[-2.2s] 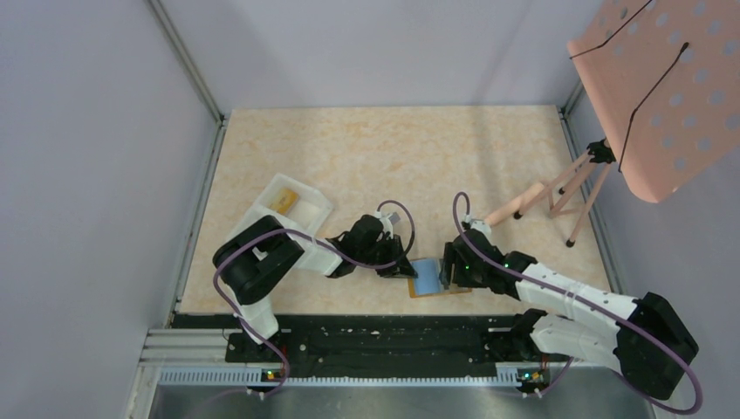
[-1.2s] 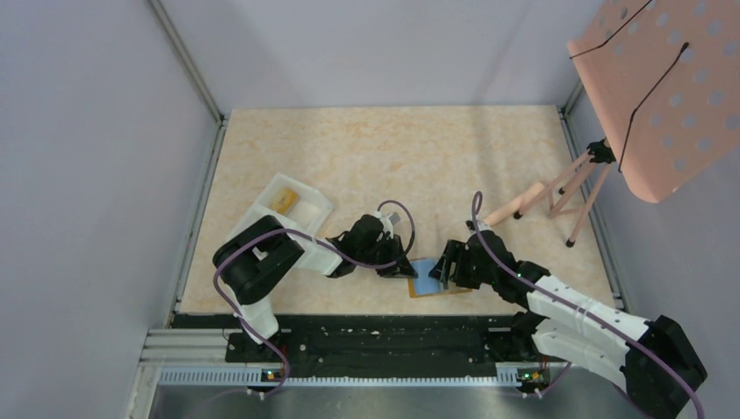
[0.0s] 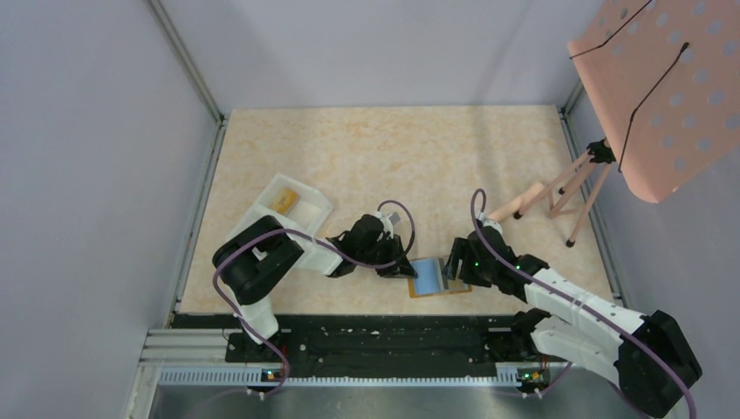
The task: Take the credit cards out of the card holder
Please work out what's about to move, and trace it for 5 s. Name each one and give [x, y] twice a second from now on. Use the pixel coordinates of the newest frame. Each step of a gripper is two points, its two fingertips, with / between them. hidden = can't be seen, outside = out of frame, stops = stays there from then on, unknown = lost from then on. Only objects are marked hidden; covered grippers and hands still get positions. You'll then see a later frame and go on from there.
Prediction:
robot's left gripper: [415, 276]/[416, 275] [414, 276]/[416, 275] [413, 276]/[415, 276] [410, 276]/[412, 275] [410, 277]/[412, 276] [400, 277]/[402, 277] [401, 275]/[403, 275] stops
robot's right gripper: [445, 271]/[465, 276] [443, 273]/[459, 276] [439, 274]/[452, 277] [438, 276]/[446, 278] [426, 269]/[429, 269] [427, 272]/[434, 273] [423, 273]/[427, 274] [424, 280]/[428, 280] [425, 280]/[426, 280] [431, 275]/[431, 275] [439, 271]/[439, 271]

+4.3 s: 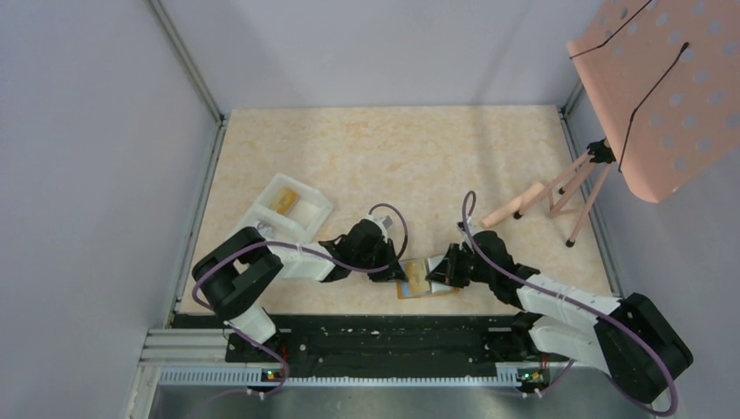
yellow credit card: [419, 277] [419, 271] [420, 265] [414, 267] [409, 274] [407, 278] [394, 256] [318, 203] [284, 198] stops
robot's left gripper: [406, 279]/[407, 279] [406, 279]/[407, 279] [399, 268]/[411, 267] [383, 248]/[394, 251] [388, 257]/[396, 260] [397, 267]/[397, 267] [384, 244]/[384, 244] [310, 201]/[310, 201] [265, 194]/[265, 194] [263, 189]/[263, 189] [268, 194]/[268, 194]
robot's right gripper: [427, 277]/[427, 277] [437, 276]/[437, 276] [439, 262]/[439, 262] [420, 266]/[420, 266] [418, 273]/[418, 273] [418, 276]/[418, 276] [418, 266]/[426, 262] [419, 264]/[433, 261] [417, 266]/[430, 263] stops

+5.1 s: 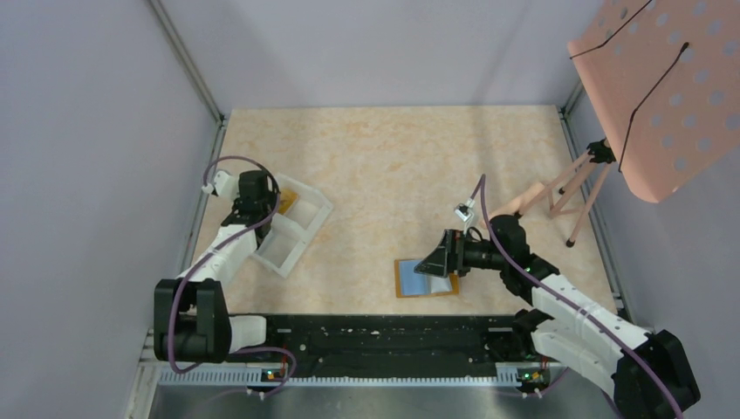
robot's left gripper: [269, 195]/[269, 195] [270, 198]/[270, 198] [271, 201]/[271, 200] [269, 203]/[271, 198] [267, 204]/[271, 196] [288, 185]/[295, 180] [305, 200]/[305, 200] [299, 210]/[299, 210] [293, 206]/[293, 206] [291, 205]/[291, 205] [304, 182]/[307, 181]
robot's right gripper: [415, 268]/[428, 266] [414, 264]/[427, 262] [413, 266]/[427, 263] [413, 265]/[426, 262] [413, 264]/[426, 261] [413, 262]/[428, 260] [414, 260]/[430, 258] [414, 259]/[430, 257] [415, 259]/[430, 256] [415, 261]/[431, 257] [419, 255]/[438, 252]

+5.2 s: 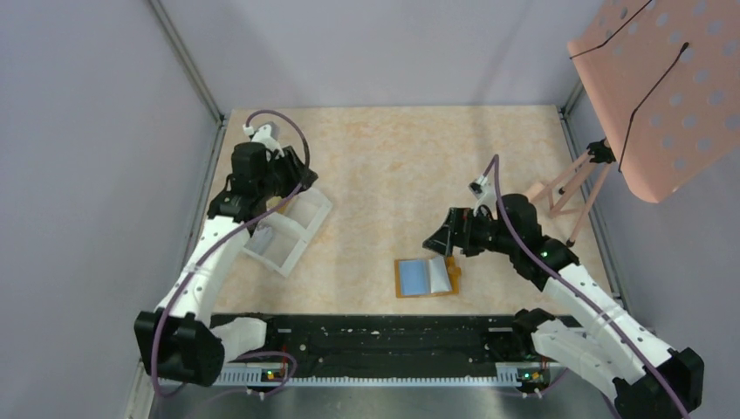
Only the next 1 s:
robot's left gripper: [305, 178]/[316, 175] [321, 220]/[343, 219] [320, 224]/[342, 225]
robot's right gripper: [424, 243]/[447, 240] [451, 233]/[480, 235] [463, 224]/[494, 227]

